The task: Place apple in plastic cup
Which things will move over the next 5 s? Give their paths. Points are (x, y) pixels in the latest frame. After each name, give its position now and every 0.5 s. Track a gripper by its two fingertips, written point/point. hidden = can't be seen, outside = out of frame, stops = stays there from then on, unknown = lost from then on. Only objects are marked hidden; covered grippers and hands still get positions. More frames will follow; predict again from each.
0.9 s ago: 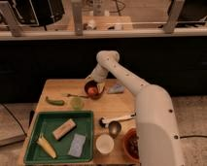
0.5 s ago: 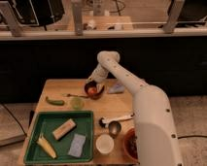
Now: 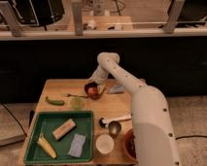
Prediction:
red apple: (93, 92) (93, 92) (93, 90) (93, 88) (93, 86) (93, 84) (93, 82) (93, 80) (93, 78) (91, 79) (89, 80)
robot's right gripper: (98, 95)/(86, 85) (97, 96)/(87, 88) (92, 91)/(90, 90) (93, 85)/(92, 85) (97, 80)/(96, 79) (102, 76)/(101, 75) (100, 76)/(99, 75) (98, 76)/(97, 75) (92, 77)/(91, 76) (92, 78)/(91, 77) (89, 79)/(88, 78)

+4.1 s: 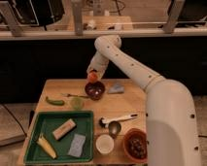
red apple: (93, 77) (91, 79) (89, 81) (87, 83) (86, 84) (84, 86) (82, 88) (80, 90) (79, 92) (77, 94) (75, 95)
robot's right gripper: (93, 77)/(92, 76) (90, 78)/(89, 77) (89, 79)/(88, 79) (84, 81)/(83, 80) (81, 83)/(80, 83) (80, 86)/(79, 85) (79, 89)/(78, 88) (77, 91)/(76, 90) (78, 91)/(77, 91) (77, 93)/(76, 93) (75, 94)/(74, 94)

